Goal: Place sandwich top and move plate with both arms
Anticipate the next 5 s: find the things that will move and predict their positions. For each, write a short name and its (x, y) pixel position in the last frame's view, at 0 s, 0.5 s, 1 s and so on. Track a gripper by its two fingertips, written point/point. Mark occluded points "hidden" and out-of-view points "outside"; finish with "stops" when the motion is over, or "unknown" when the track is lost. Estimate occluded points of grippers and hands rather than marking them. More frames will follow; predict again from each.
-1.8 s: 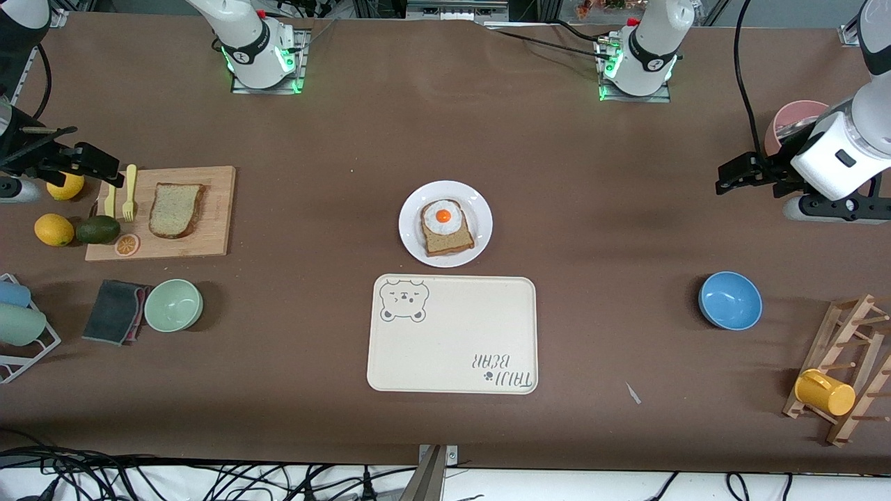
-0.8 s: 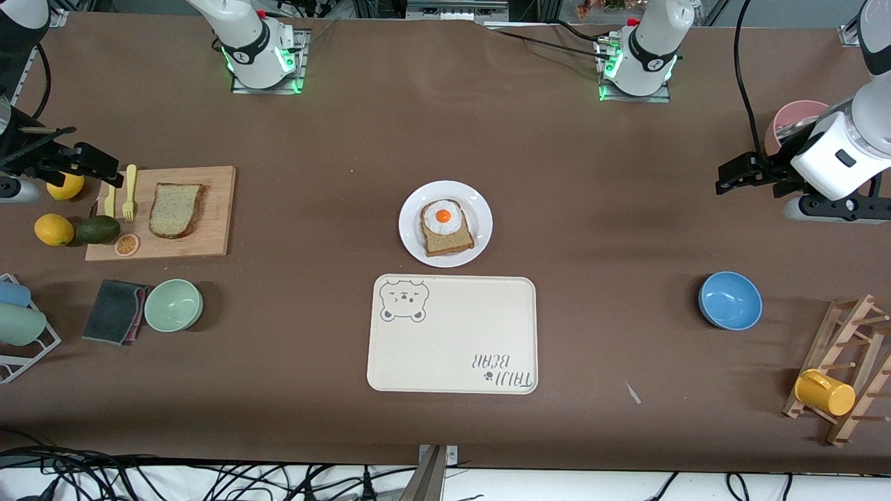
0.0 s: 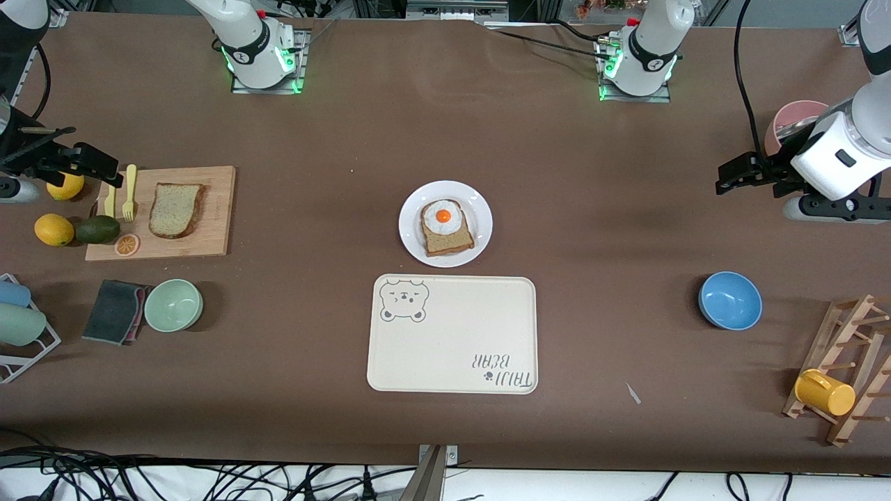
robot's right gripper: (64, 181)/(118, 182) (63, 181)/(117, 183) (62, 182)/(116, 183) (67, 177)/(120, 178) (83, 185)/(135, 187) (128, 209)/(176, 213) (165, 216)/(206, 220) (178, 214)/(208, 218) (182, 213)/(204, 216) (189, 214)/(191, 214) (179, 215)/(180, 215)

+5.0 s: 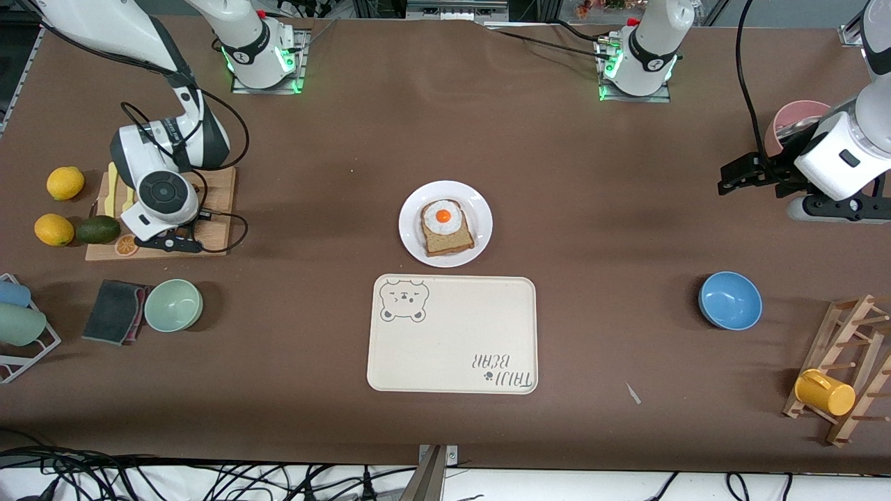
robot's left gripper: (721, 189)/(774, 192) (721, 189)/(774, 192) (722, 189)/(775, 192) (723, 189)/(775, 192) (723, 189)/(776, 192) (724, 189)/(776, 191) (724, 189)/(777, 191) (724, 189)/(777, 191) (726, 190)/(778, 192) (726, 190)/(778, 192) (716, 208)/(767, 209)
robot's right gripper: (180, 215)/(181, 215) (198, 225)/(200, 225) (284, 223)/(285, 223) (363, 208)/(365, 208) (427, 204)/(429, 204) (448, 209)/(450, 210) (446, 217)/(448, 217) (437, 225)/(461, 228) (378, 243)/(420, 247) (292, 243)/(338, 242) (181, 244)/(228, 238)

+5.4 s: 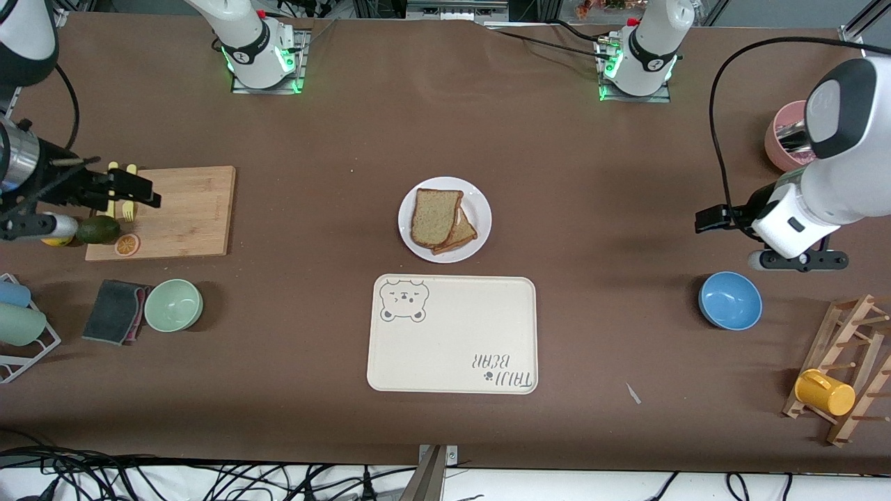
robot's left gripper: (697, 227)/(744, 228) (652, 242)/(693, 242) (594, 235)/(628, 235) (531, 225)/(558, 222) (504, 220)/(525, 223) (483, 209)/(502, 215) (474, 204)/(490, 210) (473, 204)/(484, 208) stops
robot's right gripper: (107, 204)/(156, 201) (97, 189)/(148, 186) (66, 177)/(119, 177) (73, 178)/(128, 178) stops

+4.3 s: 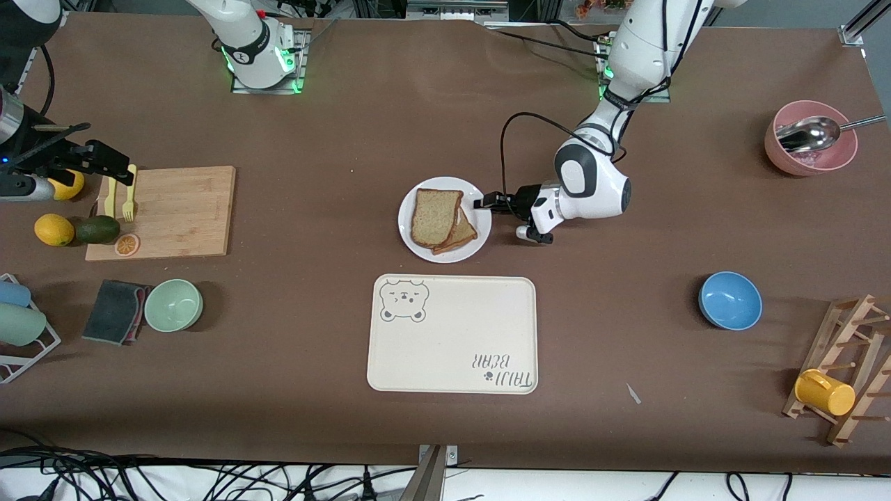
plain bread slice: (436, 217) (436, 217) (436, 217) (435, 217) (434, 217) (433, 222) (433, 232) (434, 240) (439, 273) (447, 300) (457, 323)
white round plate: (444, 220) (444, 220) (444, 220) (444, 220) (444, 220) (443, 224) (444, 233) (445, 242) (448, 274) (456, 300) (467, 322)
bread slice with fried egg: (445, 225) (445, 225) (445, 225) (445, 225) (444, 226) (443, 230) (444, 240) (446, 250) (452, 282) (460, 308) (470, 329)
robot's left gripper: (474, 204)/(481, 207) (474, 206)/(479, 207) (474, 206)/(478, 207) (474, 206)/(475, 207) (474, 206)/(475, 207) (473, 209)/(474, 210) (476, 218)/(477, 219) (477, 223)/(478, 223) (482, 250)/(483, 250) (484, 284)/(484, 284) (495, 310)/(495, 310)

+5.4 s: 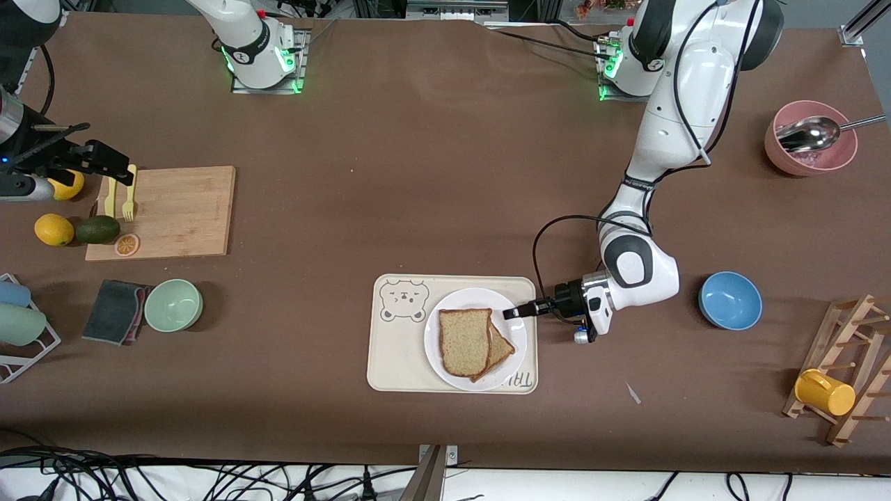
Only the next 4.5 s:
robot's left gripper: (503, 315)/(504, 315) (501, 314)/(503, 314) (498, 314)/(506, 312) (518, 311)/(527, 310) (537, 293)/(548, 294) (583, 265)/(606, 271) (623, 235)/(658, 244) (663, 197)/(709, 205) (705, 179)/(758, 184) (716, 179)/(770, 183)

